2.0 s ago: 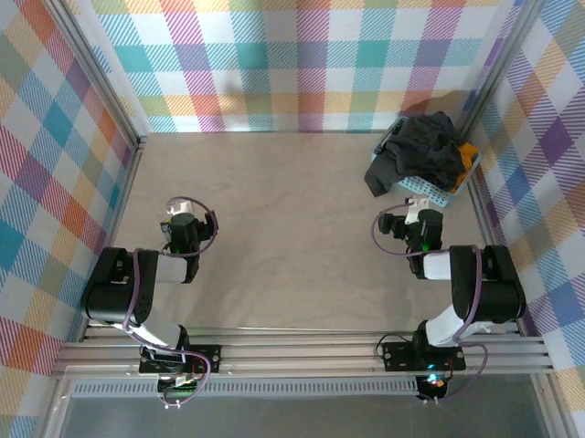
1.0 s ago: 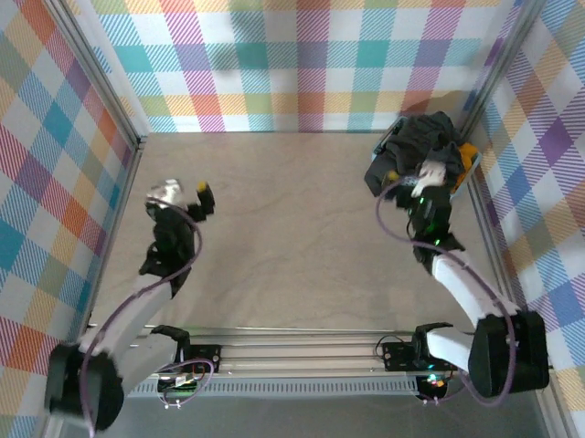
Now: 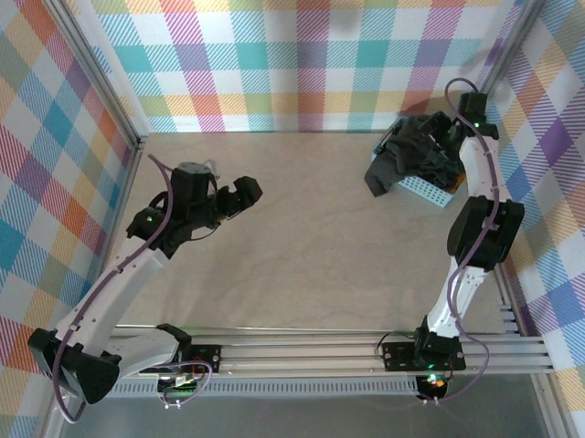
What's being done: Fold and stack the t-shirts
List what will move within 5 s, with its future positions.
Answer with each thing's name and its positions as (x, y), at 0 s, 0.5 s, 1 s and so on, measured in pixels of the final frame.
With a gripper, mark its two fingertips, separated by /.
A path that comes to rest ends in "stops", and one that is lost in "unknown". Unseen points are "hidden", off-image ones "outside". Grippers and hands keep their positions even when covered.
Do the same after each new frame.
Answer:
dark grey t-shirt: (417, 151) (417, 151) (419, 133) (407, 128) (358, 170) (310, 212) (308, 212) (291, 221) (261, 237) (256, 240) (256, 240)
robot's left gripper: (232, 207)/(257, 190) (231, 203)/(258, 189) (236, 202)/(263, 187) (216, 199)/(246, 183) (189, 220)/(221, 201) (255, 243)/(278, 226) (290, 242)/(305, 226) (280, 219)/(280, 219) (190, 229)/(190, 229) (188, 240)/(188, 239) (190, 238)/(190, 238)
robot's right gripper: (426, 132)/(444, 154) (425, 156)/(429, 162) (410, 92)/(411, 93) (349, 68)/(351, 68) (248, 204)/(265, 204) (364, 183)/(378, 193) (379, 205)/(392, 215) (378, 209)/(390, 220) (374, 207)/(385, 218) (326, 195)/(336, 205) (327, 190)/(331, 197)

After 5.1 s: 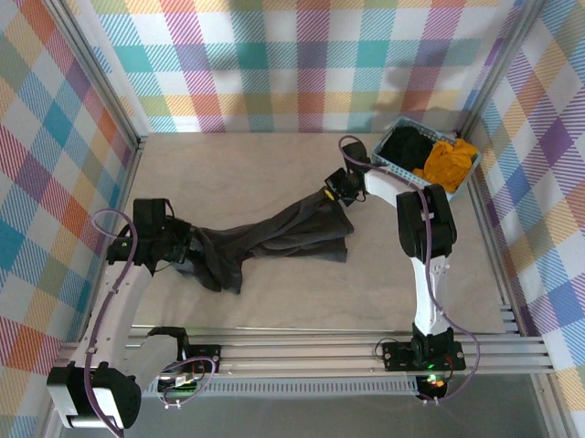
dark grey t-shirt: (256, 240) (259, 214) (252, 188) (253, 190) (256, 202) (249, 201) stops
robot's left gripper: (190, 235)/(190, 235) (181, 190)/(181, 189) (148, 150)/(148, 149) (113, 131)/(113, 130) (170, 113)/(179, 84) (194, 236)/(204, 218) (192, 261)/(204, 241) (198, 251)/(210, 232) stops
robot's right gripper: (329, 193)/(329, 193) (341, 141)/(342, 142) (384, 102)/(384, 103) (419, 103)/(419, 103) (358, 95)/(372, 104) (352, 201)/(364, 208) (337, 206)/(347, 211) (334, 201)/(342, 205) (335, 202)/(342, 205) (339, 203)/(339, 203) (340, 152)/(340, 152)

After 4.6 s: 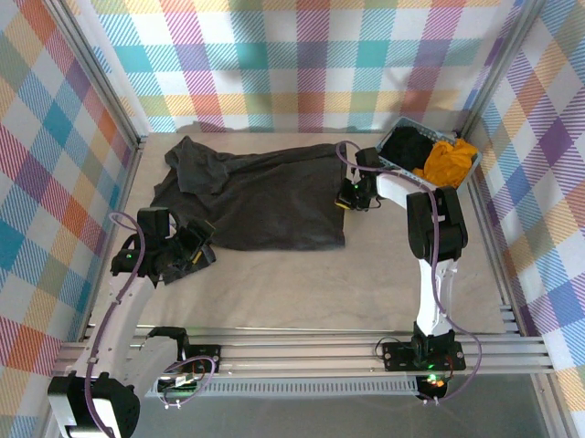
dark grey t-shirt: (249, 201) (246, 198) (244, 195) (244, 194) (244, 194) (244, 194) (243, 193) (259, 205) (261, 208) (262, 208) (268, 209)
robot's right gripper: (339, 203)/(339, 203) (340, 153)/(340, 153) (345, 165)/(345, 165) (347, 178)/(358, 186) (348, 202)/(357, 209) (347, 206)/(349, 207) (351, 201)/(351, 201) (360, 246)/(360, 247) (365, 259)/(376, 268) (349, 259)/(356, 271) (358, 262)/(358, 263)

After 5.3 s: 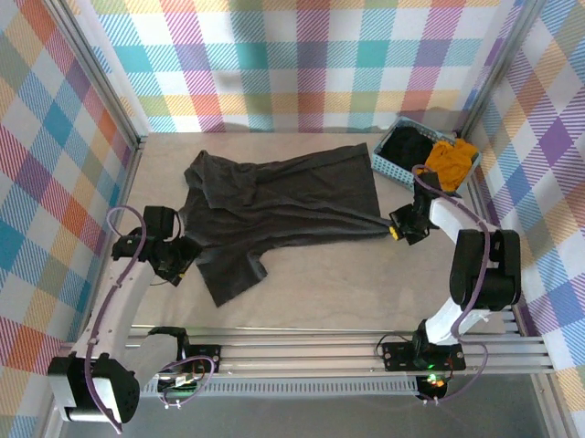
dark grey t-shirt: (278, 208) (278, 208) (278, 208) (275, 206) (263, 140) (257, 139) (264, 157) (253, 91) (265, 208) (266, 214) (267, 218)
robot's left gripper: (183, 272)/(196, 254) (183, 262)/(194, 249) (187, 254)/(196, 245) (192, 236)/(192, 235) (108, 67)/(108, 66) (90, 62)/(90, 61) (132, 79)/(132, 79) (90, 72)/(90, 72) (198, 295)/(198, 294) (190, 284)/(190, 283) (178, 276)/(178, 276)
robot's right gripper: (393, 233)/(393, 234) (392, 238)/(393, 238) (392, 239)/(392, 239) (384, 227)/(384, 227) (409, 84)/(409, 85) (434, 64)/(434, 64) (397, 78)/(398, 78) (436, 55)/(436, 55) (383, 240)/(384, 241) (388, 246)/(389, 246) (399, 244)/(400, 245)

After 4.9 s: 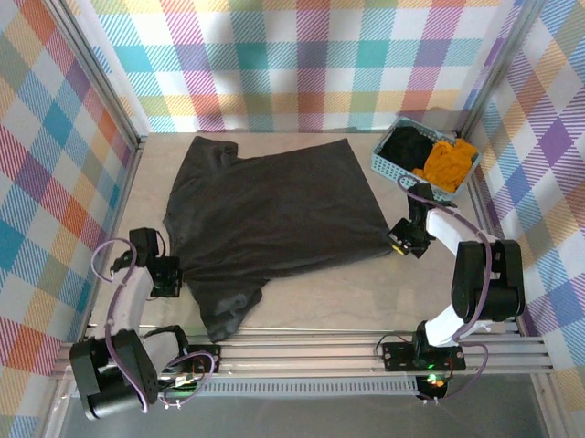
dark grey t-shirt: (267, 218) (267, 219) (268, 219) (265, 210) (261, 200) (260, 195) (260, 196) (260, 196) (260, 196) (262, 209) (265, 215)
robot's left gripper: (180, 280)/(180, 280) (165, 257)/(170, 241) (188, 240)/(192, 232) (188, 195)/(191, 189) (180, 191)/(189, 179) (190, 295)/(200, 284) (199, 295)/(207, 286) (204, 280)/(205, 279) (198, 279)/(198, 279) (181, 309)/(181, 308) (180, 301)/(180, 301)
robot's right gripper: (399, 248)/(399, 248) (392, 233)/(404, 241) (352, 224)/(359, 227) (337, 199)/(345, 203) (342, 199)/(355, 206) (353, 228)/(367, 236) (373, 229)/(385, 239) (372, 221)/(380, 229) (379, 227)/(379, 228) (383, 255)/(383, 255) (385, 269)/(386, 269)

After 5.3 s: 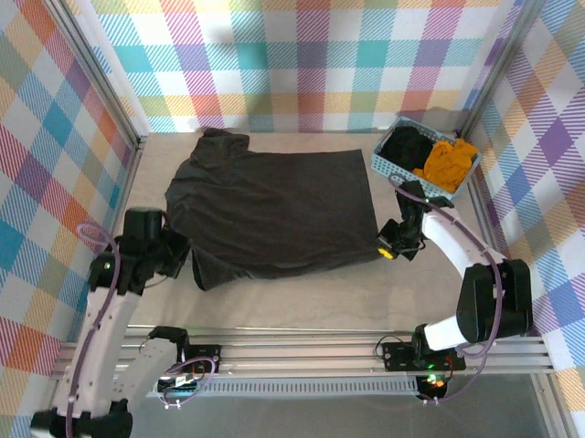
dark grey t-shirt: (267, 212) (266, 204) (265, 197) (265, 195) (265, 194) (265, 194) (265, 195) (267, 202) (270, 212) (272, 220) (272, 220)
robot's left gripper: (188, 246)/(188, 246) (189, 208)/(189, 207) (178, 192)/(179, 191) (181, 185)/(181, 185) (182, 182)/(182, 182) (167, 202)/(174, 191) (177, 245)/(179, 242) (175, 257)/(176, 254) (172, 286)/(178, 275) (205, 259)/(211, 242) (213, 239)/(213, 239)
robot's right gripper: (384, 252)/(385, 252) (378, 229)/(378, 229) (376, 213)/(376, 213) (374, 210)/(375, 210) (373, 208)/(373, 208) (368, 201)/(383, 212) (360, 227)/(368, 231) (367, 242)/(377, 247) (381, 267)/(395, 274) (356, 219)/(370, 229) (354, 216)/(368, 227)

